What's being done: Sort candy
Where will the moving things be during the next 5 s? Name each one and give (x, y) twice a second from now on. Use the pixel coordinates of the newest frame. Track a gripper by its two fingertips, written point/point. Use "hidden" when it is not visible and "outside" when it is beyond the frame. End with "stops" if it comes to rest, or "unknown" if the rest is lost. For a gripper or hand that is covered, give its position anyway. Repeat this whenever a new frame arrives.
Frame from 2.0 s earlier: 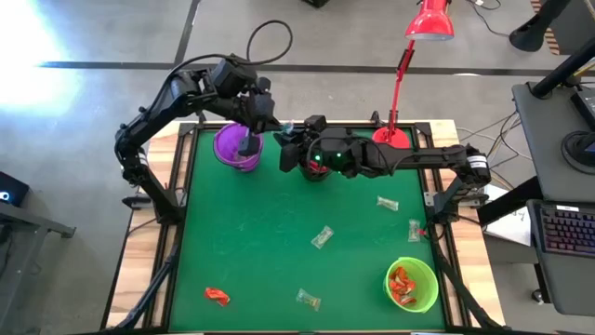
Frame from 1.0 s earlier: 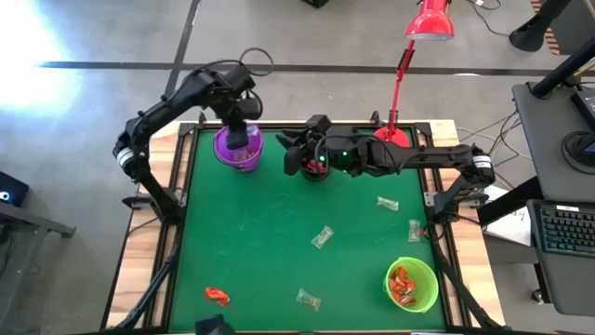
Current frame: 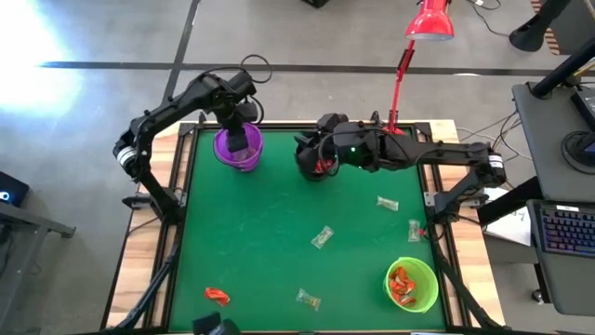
clear-wrapped candy: (388, 203) (388, 203) (388, 203) (388, 203) (388, 203) hidden hidden hidden hidden hidden (324, 159)
robot's left gripper: (240, 133)/(241, 138) (250, 143)/(250, 147) (252, 150)/(252, 154) (252, 160)/(251, 164) (252, 164)/(251, 168) (252, 164)/(252, 168) (253, 163)/(253, 168) (253, 163)/(253, 168) (253, 163)/(253, 168) (262, 157)/(261, 161) (268, 154)/(267, 159)
robot's right gripper: (294, 136)/(298, 132) (350, 163)/(355, 158) (370, 177)/(374, 172) (382, 203)/(385, 198) (381, 210)/(384, 205) (386, 208)/(389, 203) (384, 207)/(387, 203) (387, 201)/(387, 201) (378, 198)/(378, 198) (353, 181)/(353, 181) (326, 165)/(326, 165)

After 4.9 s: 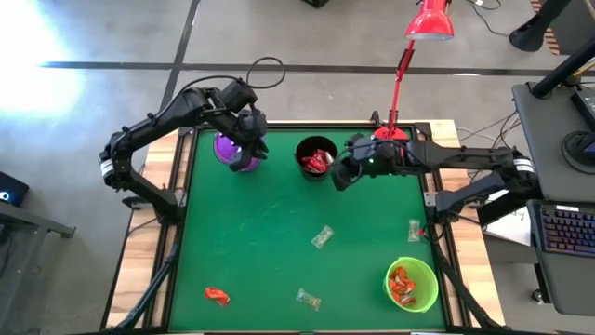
clear-wrapped candy: (330, 158) (301, 162) (295, 157) (292, 154) (291, 150) (291, 149) hidden hidden hidden hidden (242, 154)
robot's left gripper: (267, 153)/(266, 158) (278, 151)/(276, 160) (291, 150)/(287, 160) (293, 149)/(289, 158) (292, 152)/(291, 153) (292, 152)/(292, 152) (268, 148)/(268, 148) (243, 142)/(243, 143) (244, 145)/(245, 147) (243, 149)/(244, 154) (234, 164)/(234, 169)
robot's right gripper: (333, 166)/(333, 166) (304, 167)/(304, 167) (296, 161)/(296, 161) (293, 157)/(293, 157) (293, 155)/(293, 155) (293, 154)/(294, 152) (297, 156)/(300, 151) (301, 158)/(304, 153) (303, 160)/(307, 155) (309, 166)/(312, 161) (314, 181)/(317, 175)

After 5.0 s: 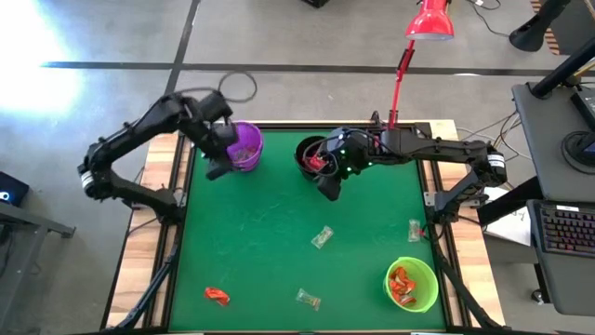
orange-wrapped candy: (217, 296) (217, 296) (217, 296) (217, 296) (217, 296) hidden hidden hidden hidden hidden (244, 253)
robot's left gripper: (234, 164)/(234, 169) (220, 202)/(220, 208) (215, 231)/(215, 238) (219, 251)/(218, 259) (216, 262)/(217, 269) (220, 278)/(221, 286) (219, 292)/(218, 301) (223, 290)/(223, 298) (218, 297)/(217, 304) (216, 305)/(216, 306) (232, 286)/(232, 286)
robot's right gripper: (314, 181)/(317, 175) (314, 180)/(318, 175) (323, 192)/(326, 187) (330, 221)/(332, 214) (336, 240)/(337, 233) (342, 252)/(342, 244) stops

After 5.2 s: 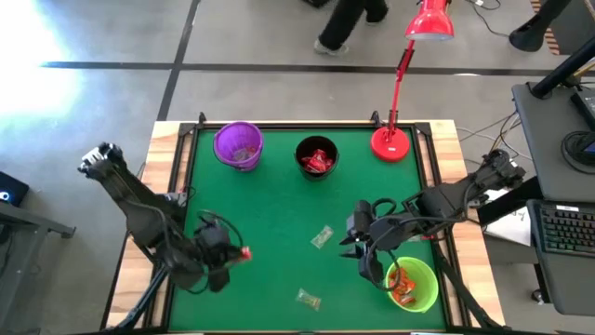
orange-wrapped candy: (244, 253) (252, 216) (264, 198) (273, 196) (277, 193) (280, 193) (305, 206) hidden hidden hidden hidden
robot's left gripper: (243, 258)/(243, 258) (252, 216)/(252, 216) (263, 198)/(263, 198) (273, 196)/(273, 196) (277, 192)/(277, 192) (277, 189)/(278, 191) (273, 184)/(276, 193) (272, 184)/(275, 193) (272, 182)/(275, 191) stops
robot's right gripper: (341, 255)/(340, 246) (303, 238)/(303, 229) (280, 218)/(282, 209) (271, 205)/(273, 197) (273, 199)/(274, 196) (277, 199)/(277, 198) (314, 215)/(314, 215) (368, 241)/(368, 241) (404, 271)/(404, 271) (420, 279)/(420, 279) (416, 277)/(417, 277)

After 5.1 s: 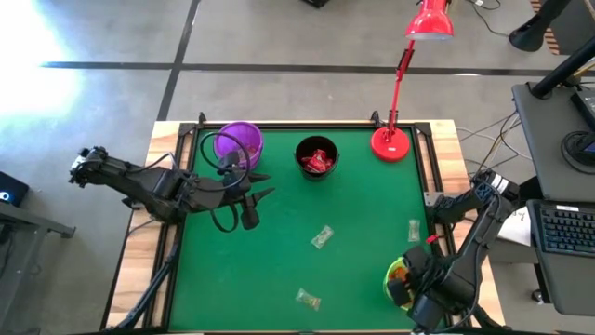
clear-wrapped candy: (414, 230) (414, 230) hidden hidden hidden hidden hidden hidden hidden (332, 168) (312, 176)
robot's left gripper: (272, 177)/(275, 187) (271, 173)/(275, 183) (254, 158)/(258, 167) (242, 140)/(247, 147) (241, 121)/(247, 127) (249, 122)/(254, 129) (249, 122)/(255, 128) (260, 135)/(263, 143) (270, 160)/(271, 167) (281, 163)/(279, 170) (297, 170)/(294, 175)
robot's right gripper: (415, 279)/(415, 278) (411, 280)/(419, 277) (407, 251)/(416, 249) (407, 229)/(416, 230) (410, 233)/(419, 234) (410, 234)/(418, 235) (413, 234)/(417, 235) (405, 233)/(405, 233) (372, 207)/(372, 207) (335, 178)/(335, 178) (311, 182)/(312, 181)

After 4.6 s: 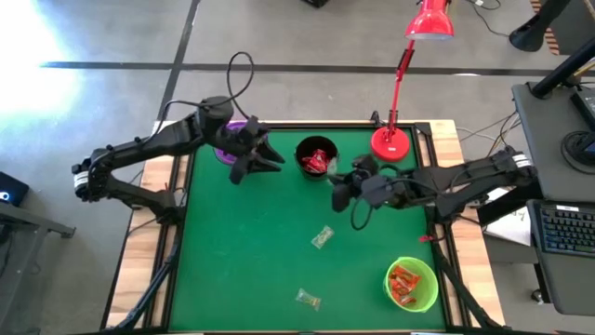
clear-wrapped candy: (332, 168) (312, 176) (310, 175) (309, 173) (309, 171) (308, 169) (308, 165) (304, 163) (291, 158) (277, 153) (264, 152)
robot's left gripper: (284, 163)/(281, 169) (299, 172)/(295, 177) (306, 172)/(303, 176) (309, 171)/(306, 175) (309, 172)/(309, 172) (308, 171)/(308, 171) (308, 167)/(308, 167) (308, 168)/(308, 168) (305, 159)/(305, 159) (280, 150)/(280, 150) (267, 146)/(267, 146)
robot's right gripper: (330, 177)/(330, 176) (310, 182)/(310, 181) (309, 181)/(309, 181) (303, 179)/(303, 179) (303, 179)/(303, 179) (303, 177)/(303, 177) (302, 170)/(302, 170) (298, 171)/(302, 166) (303, 168)/(309, 161) (322, 143)/(329, 137) (336, 119)/(343, 113)

